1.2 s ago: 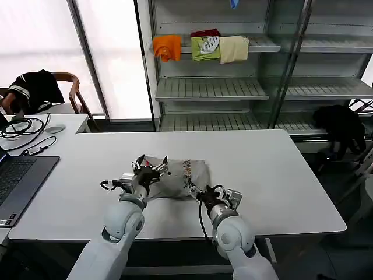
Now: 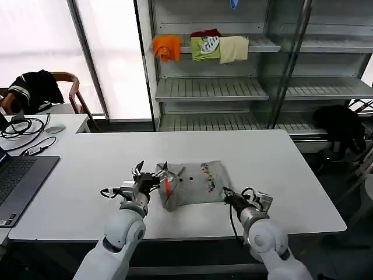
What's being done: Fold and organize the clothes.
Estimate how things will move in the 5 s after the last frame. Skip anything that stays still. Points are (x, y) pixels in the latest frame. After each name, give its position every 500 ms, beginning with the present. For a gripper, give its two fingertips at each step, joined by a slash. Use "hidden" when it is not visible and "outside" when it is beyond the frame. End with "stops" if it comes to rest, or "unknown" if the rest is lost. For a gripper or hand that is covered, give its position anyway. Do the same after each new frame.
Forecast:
folded gray polo shirt: (194, 184) (208, 186) (217, 187) stops
robot's left gripper: (145, 160)/(165, 161) (148, 159)/(168, 159) (146, 159)/(167, 160) (147, 167)/(167, 167) (145, 171)/(165, 172) (146, 174)/(166, 175) (148, 175)/(168, 176) (150, 175)/(170, 176) (146, 178)/(166, 179) (147, 184)/(167, 184) (138, 180)/(159, 180)
robot's right gripper: (225, 185)/(225, 185) (237, 186)/(254, 189) (255, 174)/(275, 177) (230, 163)/(250, 162) (217, 174)/(236, 174) (220, 180)/(239, 179) (224, 173)/(244, 171) (218, 160)/(238, 158) (203, 159)/(223, 156) (196, 161)/(214, 157) (194, 170)/(212, 166)

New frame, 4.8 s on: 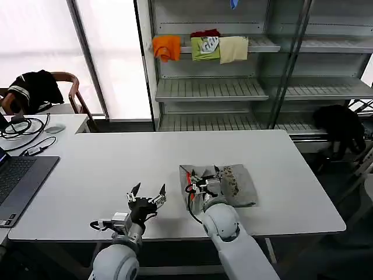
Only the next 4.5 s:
robot's left gripper: (144, 184)/(165, 185) (132, 177)/(153, 177) (134, 179)/(155, 179) (136, 180)/(158, 181) (138, 182)/(159, 182) (136, 178)/(159, 178) (133, 178)/(156, 178) (131, 177)/(154, 178) (129, 175)/(153, 175) (129, 174)/(152, 174)
robot's right gripper: (195, 166)/(213, 162) (193, 173)/(211, 169) (200, 167)/(218, 164) (210, 170)/(228, 168) (214, 174)/(232, 173) (227, 159)/(248, 159) (260, 155)/(284, 155) (277, 160)/(303, 160) (279, 163)/(305, 163) (280, 163)/(306, 163)

